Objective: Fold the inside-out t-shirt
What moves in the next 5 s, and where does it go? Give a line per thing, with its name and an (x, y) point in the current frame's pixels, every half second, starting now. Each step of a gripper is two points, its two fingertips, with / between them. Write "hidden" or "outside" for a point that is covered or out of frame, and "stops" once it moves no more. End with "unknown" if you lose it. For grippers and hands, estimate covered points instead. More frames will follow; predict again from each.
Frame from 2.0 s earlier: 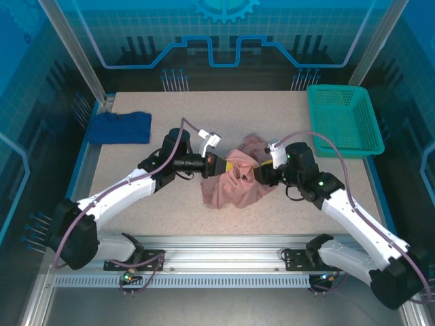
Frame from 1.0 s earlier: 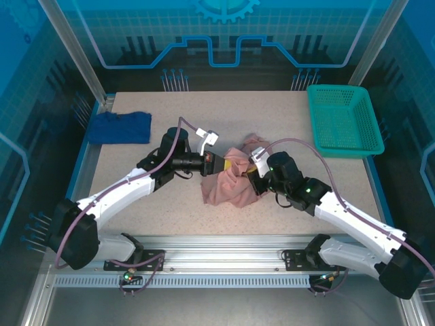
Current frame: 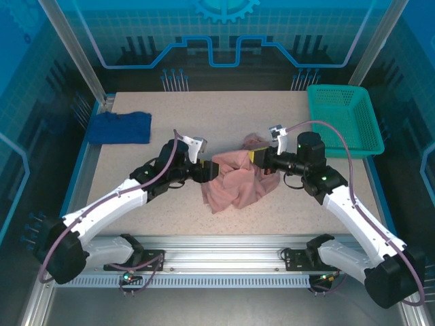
robot's left gripper: (206, 164)/(218, 167) (228, 161)/(239, 167) (245, 160)/(245, 160) (230, 158)/(230, 158) (225, 168)/(225, 168) (213, 167)/(215, 167) (239, 175)/(248, 181) (241, 165)/(250, 169) (237, 163)/(244, 165) stops
robot's right gripper: (250, 153)/(250, 153) (250, 153)/(250, 153) (256, 152)/(256, 152) (261, 152)/(262, 152) (260, 152)/(260, 152) stops

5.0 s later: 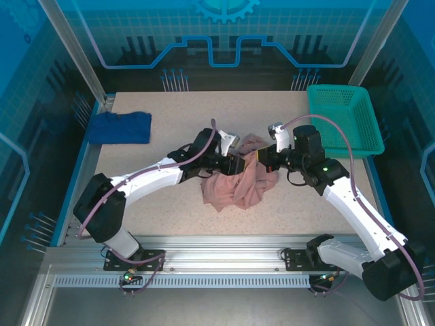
robot's left gripper: (238, 163)/(245, 166) (233, 165)/(233, 165) (211, 161)/(211, 161) (207, 167)/(207, 167) (206, 166)/(206, 166) (204, 168)/(206, 168) (198, 169)/(199, 169) (202, 169)/(203, 169) (218, 185)/(218, 186) (216, 182)/(222, 185) (223, 183)/(231, 189)
robot's right gripper: (257, 152)/(257, 152) (263, 152)/(263, 152) (265, 151)/(265, 151) (226, 176)/(231, 171) (225, 177)/(226, 176) (231, 164)/(231, 164) (236, 163)/(236, 163) (240, 157)/(240, 157) (253, 161)/(253, 161) (252, 165)/(252, 165) (251, 164)/(251, 164)

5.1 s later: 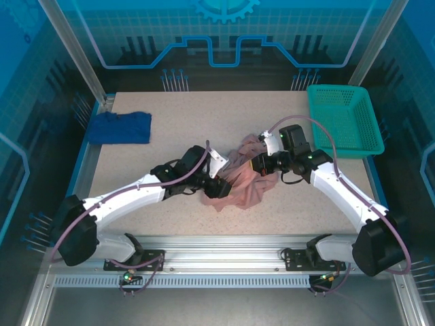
pink t-shirt: (241, 175) (241, 175) (241, 175) (241, 175) (237, 174) (233, 174) (227, 173) (213, 168) (213, 168) (213, 164) (212, 162)
robot's left gripper: (223, 182)/(231, 188) (224, 181)/(232, 188) (226, 181)/(234, 187) (226, 182)/(233, 188) (222, 180)/(222, 180) (187, 161)/(187, 161) (167, 151)/(167, 151) (150, 139)/(150, 139) (153, 142)/(153, 142) (148, 139)/(148, 139) (145, 131)/(145, 131)
robot's right gripper: (251, 164)/(251, 164) (251, 164)/(251, 164) (252, 164)/(252, 164) (252, 164)/(252, 164) (244, 160)/(247, 159) (249, 156)/(265, 154) (271, 146)/(271, 146) (278, 174)/(290, 175) (250, 158)/(265, 155) (274, 146)/(274, 146) (288, 161)/(289, 161)

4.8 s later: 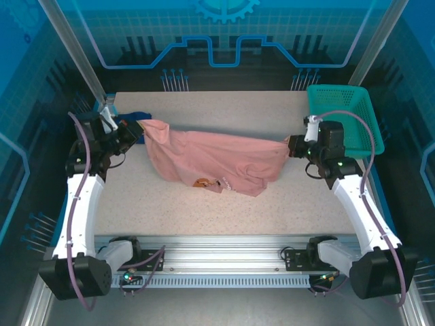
pink t-shirt: (213, 158) (211, 167) (212, 167) (212, 166) (216, 156) (211, 128) (207, 130) (212, 121) (205, 48) (198, 112) (214, 137)
robot's left gripper: (142, 127)/(142, 127) (148, 134)/(148, 134) (151, 139)/(151, 139) (152, 139)/(152, 139) (151, 139)/(151, 139) (111, 92)/(111, 92) (56, 60)/(56, 60) (115, 63)/(115, 63) (78, 0)/(78, 0) (28, 38)/(28, 38) (104, 26)/(104, 26)
robot's right gripper: (291, 139)/(291, 139) (283, 161)/(284, 161) (272, 141)/(284, 143) (269, 153)/(277, 153) (276, 147)/(276, 147) (317, 84)/(317, 84) (357, 84)/(357, 84) (321, 74)/(321, 74) (343, 14)/(343, 14) (375, 63)/(376, 63) (335, 50)/(336, 50)

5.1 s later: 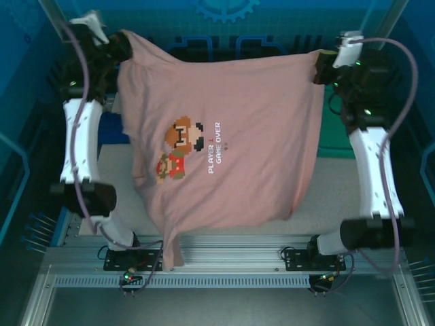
pink t-shirt: (218, 140) (207, 158) (207, 158) (207, 158) (208, 154) (208, 151) stops
robot's left gripper: (124, 37)/(124, 37) (157, 89)/(168, 82) (175, 143)/(186, 136) (186, 153)/(197, 146) (195, 142)/(206, 135) (212, 162)/(226, 158) (215, 168)/(229, 165) (210, 167)/(224, 164) (244, 177)/(255, 185) (256, 181)/(258, 183) (254, 182)/(254, 182)
robot's right gripper: (321, 54)/(321, 54) (279, 88)/(287, 88) (264, 160)/(276, 160) (267, 150)/(277, 153) (275, 136)/(287, 138) (274, 186)/(287, 187) (281, 184)/(285, 184) (289, 178)/(295, 179) (277, 185)/(286, 187) (282, 184)/(283, 184) (286, 171)/(289, 171)

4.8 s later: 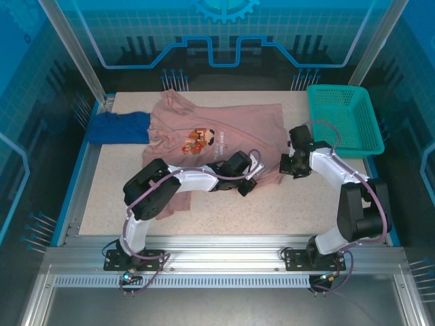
robot's right gripper: (287, 171)/(287, 171) (274, 183)/(285, 183) (274, 189)/(279, 189) (291, 174)/(297, 175) (272, 187)/(283, 189) (280, 179)/(281, 179) (287, 164)/(294, 164) (282, 183)/(289, 185) (279, 178)/(284, 179) (280, 177)/(282, 177) (289, 171)/(289, 171)

